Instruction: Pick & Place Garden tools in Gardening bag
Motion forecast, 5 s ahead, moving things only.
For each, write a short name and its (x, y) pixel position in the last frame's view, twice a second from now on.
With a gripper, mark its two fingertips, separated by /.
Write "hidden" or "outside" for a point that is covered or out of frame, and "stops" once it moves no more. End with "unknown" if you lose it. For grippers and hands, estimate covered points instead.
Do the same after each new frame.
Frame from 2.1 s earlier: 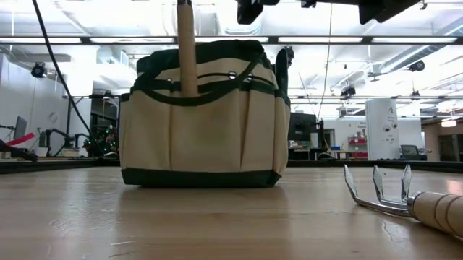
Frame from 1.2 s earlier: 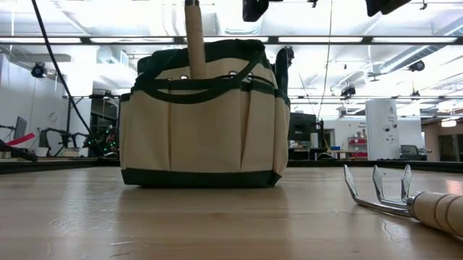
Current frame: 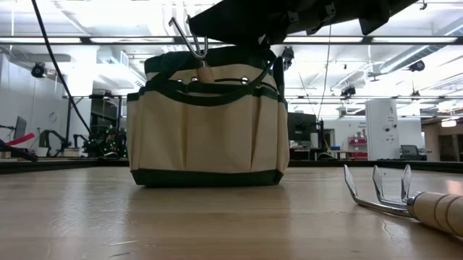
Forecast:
hand cultivator with wooden handle: (204, 78) (198, 77) (192, 76) stops
hand cultivator with wooden handle: (420, 204) (420, 204) (420, 204) (420, 204) (420, 204) (420, 204) (420, 204) (421, 203) (398, 170) (335, 95) (280, 37)
robot's right gripper: (192, 26)/(192, 27) (204, 33)/(205, 42) (269, 9)/(262, 17) (398, 111)/(377, 114) (397, 136)/(380, 140) (418, 165)/(396, 168) (415, 183)/(397, 184) (397, 182)/(396, 182) (369, 163)/(369, 163) (320, 100)/(320, 100) outside

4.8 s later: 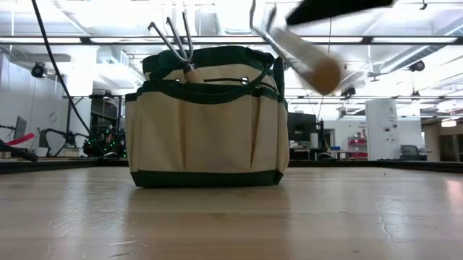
hand cultivator with wooden handle: (192, 76) (192, 76) (192, 76) (192, 77) (194, 80) (195, 82) (201, 79) (197, 77) stops
hand cultivator with wooden handle: (297, 51) (256, 17) (239, 16) (233, 29) (223, 49) (226, 71) (224, 73) stops
robot's left gripper: outside outside outside outside outside outside outside outside outside outside (156, 8)/(156, 7)
robot's right gripper: (292, 27)/(292, 27) outside outside outside outside (242, 14)/(242, 14) (241, 16)/(241, 15) (241, 30)/(242, 13) (266, 5)/outside outside (354, 10)/(354, 10)

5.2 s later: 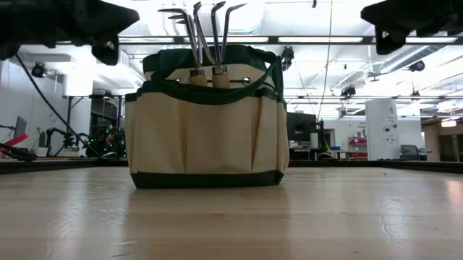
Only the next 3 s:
robot's left gripper: (141, 14)/(141, 14) (117, 22)/(117, 21) (108, 28)/(108, 28) (108, 49)/(107, 48) stops
robot's right gripper: (363, 13)/(363, 13) (365, 27)/(365, 27) (374, 32)/(374, 32) (400, 25)/(400, 25) (381, 55)/(381, 55) stops

